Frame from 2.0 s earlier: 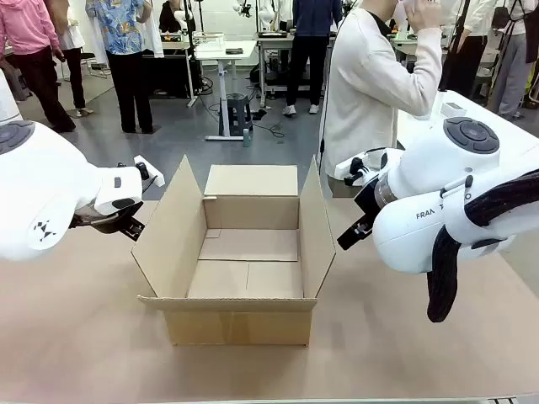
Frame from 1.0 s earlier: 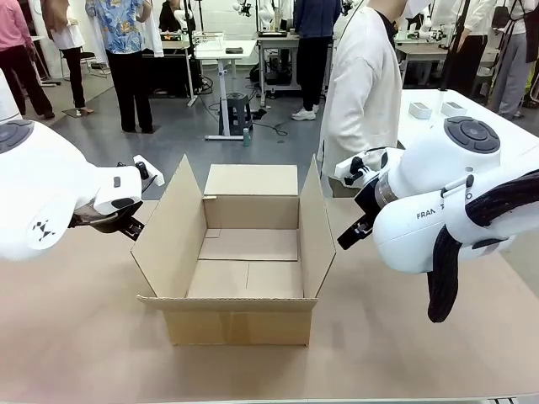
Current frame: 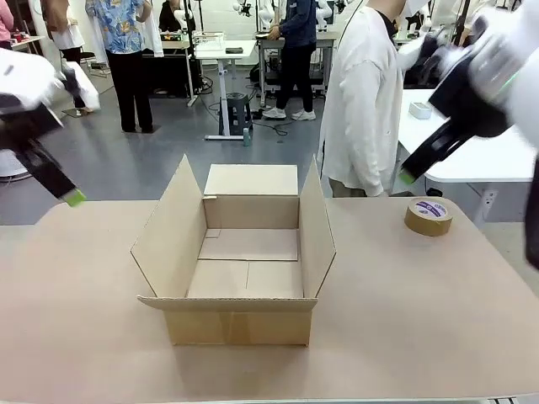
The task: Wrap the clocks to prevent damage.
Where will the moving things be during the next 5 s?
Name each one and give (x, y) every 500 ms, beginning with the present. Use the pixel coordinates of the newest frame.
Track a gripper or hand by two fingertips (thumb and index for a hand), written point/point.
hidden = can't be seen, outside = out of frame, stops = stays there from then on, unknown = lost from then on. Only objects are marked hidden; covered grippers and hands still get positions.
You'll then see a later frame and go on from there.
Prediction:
small white clock: (420, 110) (420, 110) (420, 110) (420, 110) (421, 110) (422, 110) hidden hidden (463, 136) stops
small white clock: hidden (453, 110) (453, 110) (453, 110) (453, 110) (458, 111) (475, 131) (483, 138) stops
hand on the left: (388, 202)/(386, 210) (395, 183)/(392, 190) (423, 136)/(425, 140) (461, 99)/(469, 99) (461, 106)/(473, 107) (465, 112)/(475, 113) (483, 133)/(493, 133) (500, 144)/(510, 141) (536, 156)/(537, 162) (536, 151)/(537, 155) (503, 159)/(508, 161)
robot's left gripper: (76, 200)/(54, 170) (72, 198)/(55, 167) (15, 153)/(29, 122) outside outside outside outside outside outside outside (104, 103)/(104, 103)
robot's right gripper: (446, 148)/(409, 175) (446, 141)/(413, 168) (481, 101)/(485, 120) (499, 128)/(497, 133) (495, 140)/(495, 144) (498, 135)/(498, 136) (497, 132)/(497, 132) (499, 132)/(499, 132) (499, 132)/(499, 132) (480, 132)/(480, 132) (320, 127)/(319, 127)

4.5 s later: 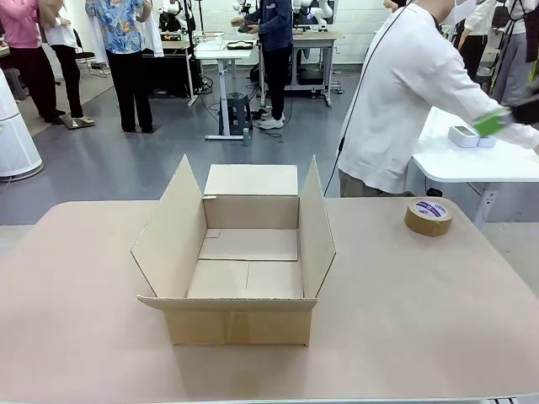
hand on the left: (536, 151)/(537, 155) (503, 159)/(508, 161) (469, 167)/(477, 167) (458, 154)/(466, 152) (485, 150)/(490, 150) (483, 143)/(490, 141) (473, 133)/(485, 129) outside outside outside outside
robot's left gripper: outside (104, 103)/(104, 103) (123, 134)/(123, 134) (122, 131)/(122, 131) (150, 162)/(150, 162) (176, 191)/(176, 191) (168, 212)/(168, 212) (150, 228)/(150, 228) (151, 244)/(150, 244) stops
robot's right gripper: (480, 132)/(480, 132) (320, 127)/(319, 127) (318, 138)/(317, 138) (315, 142)/(315, 142) (317, 183)/(316, 183) (316, 199)/(316, 199) (337, 214)/(337, 214) (354, 243)/(354, 243) (341, 255)/(341, 255) stops

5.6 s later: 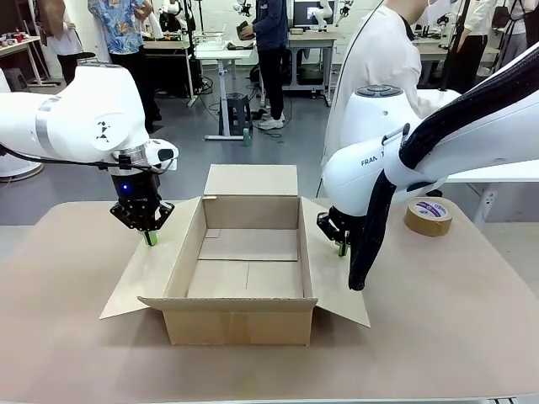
small white clock: hidden hidden hidden hidden hidden hidden hidden hidden hidden (298, 141) (275, 126)
small white clock: hidden hidden hidden hidden hidden hidden hidden hidden hidden (302, 127) (280, 110)
clear bubble wrap sheet: hidden hidden hidden hidden hidden hidden hidden hidden hidden (300, 133) (279, 113)
hand on the left: outside outside outside outside outside outside outside outside (331, 122)/(336, 129) (281, 117)/(279, 125) (259, 103)/(256, 111)
hand on the right: outside outside outside outside outside outside outside outside outside (322, 122)/(324, 133) (312, 112)/(305, 118)

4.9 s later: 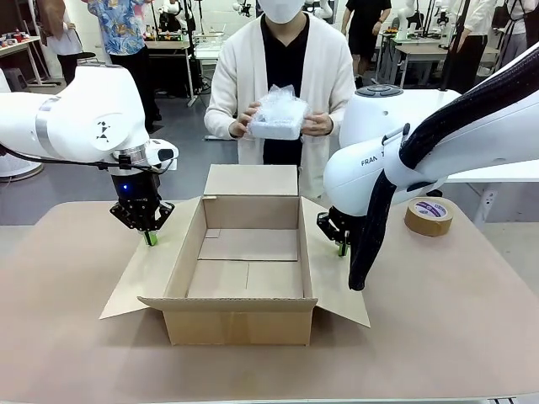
small white clock: (275, 127) (274, 127) (262, 158) (249, 213) (251, 247) stops
small white clock: (280, 112) (276, 103) (260, 142) (247, 225) (246, 274) stops
clear bubble wrap sheet: (279, 115) (275, 111) (260, 151) (247, 225) (248, 265) stops
hand on the left: (259, 104)/(256, 112) (251, 108)/(255, 114) (233, 142)/(237, 156) (226, 189)/(212, 215) (237, 220)/(219, 239) (207, 199)/(201, 211) (198, 195)/(194, 205) (193, 195)/(188, 204) (199, 192)/(195, 201) (209, 188)/(205, 198) (211, 183)/(207, 192)
hand on the right: (314, 113)/(305, 118) (306, 112)/(299, 119) (293, 138)/(290, 154) (274, 187)/(287, 215) (259, 213)/(275, 230) (304, 198)/(310, 209) (309, 195)/(313, 205) (304, 195)/(308, 205) (307, 194)/(308, 203) (311, 192)/(310, 200) (299, 191)/(295, 199)
robot's left gripper: (153, 243)/(153, 243) (153, 243)/(153, 243) (153, 243)/(153, 243) (153, 243)/(153, 243) (153, 243)/(153, 243) (153, 243)/(153, 243) (153, 243)/(153, 243) (147, 231)/(147, 231) (68, 174)/(68, 174) (43, 186)/(43, 186) (39, 199)/(38, 199)
robot's right gripper: (342, 253)/(342, 253) (342, 253)/(342, 253) (342, 253)/(342, 253) (342, 253)/(342, 253) (342, 253)/(342, 253) (342, 253)/(342, 253) (342, 253)/(342, 253) (350, 242)/(350, 242) (460, 183)/(460, 183) (488, 195)/(487, 195) (479, 210)/(479, 211)

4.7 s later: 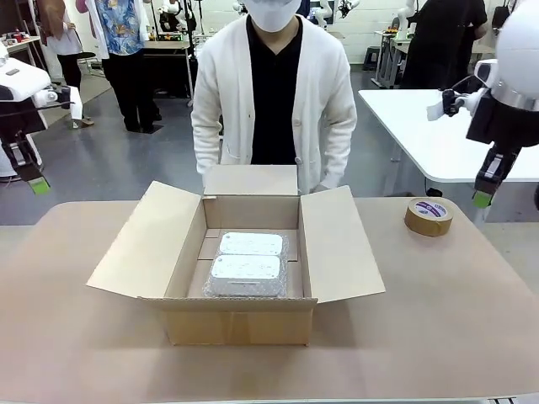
hand on the left: (212, 187)/(209, 197) (210, 181)/(205, 188) (207, 174)/(201, 179) (210, 219)/(197, 237) (215, 289)/(189, 323) (222, 265)/(199, 292) (229, 240)/(209, 261) (231, 236)/(211, 255) (231, 236)/(211, 256) (230, 238)/(212, 256) (230, 242)/(212, 256)
hand on the right: (312, 191)/(311, 199) (289, 191)/(284, 199) (266, 191)/(258, 199) (267, 191)/(258, 200) (268, 192)/(259, 200) (280, 181)/(273, 190) (292, 170)/(288, 180) outside outside outside outside
robot's left gripper: (44, 191)/(44, 191) (40, 199)/(40, 199) (41, 205)/(41, 205) stops
robot's right gripper: (481, 204)/(481, 204) (478, 210)/(478, 211) (468, 226)/(468, 227) (469, 223)/(469, 223) (469, 223)/(469, 224) (469, 223)/(469, 224) (469, 223)/(469, 224) (460, 226)/(460, 227) (396, 243)/(396, 243) (393, 242)/(393, 243) (378, 244)/(378, 244)

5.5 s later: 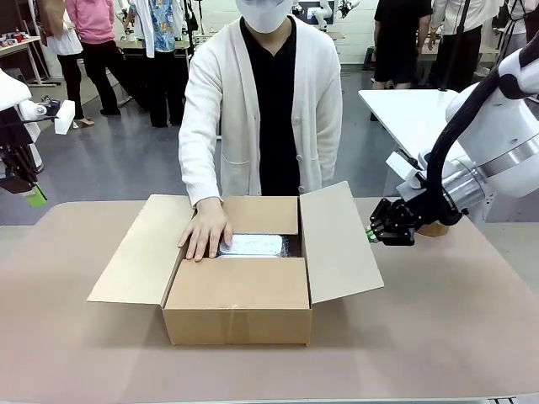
brown cardboard box: (240, 263) (240, 263) (229, 265) (221, 266) stops
hand on the left: (229, 245)/(212, 257) (229, 246)/(211, 257) (229, 246)/(211, 258) (229, 246)/(211, 258) (228, 247)/(211, 259) (230, 246)/(212, 260) (226, 187)/(215, 202) (217, 193)/(211, 203) outside outside outside
robot's left gripper: (41, 204)/(41, 204) (41, 204)/(41, 204) (41, 204)/(41, 204) (41, 204)/(41, 204) (41, 204)/(41, 204) (41, 204)/(41, 204) (41, 204)/(41, 204) (41, 204)/(41, 204) (41, 204)/(41, 204) (53, 193)/(53, 193) (99, 198)/(100, 197)
robot's right gripper: (358, 244)/(358, 244) (339, 242)/(339, 242) (315, 238)/(315, 238) (296, 244)/(296, 244) (284, 252)/(284, 253) (284, 247)/(284, 247) stops

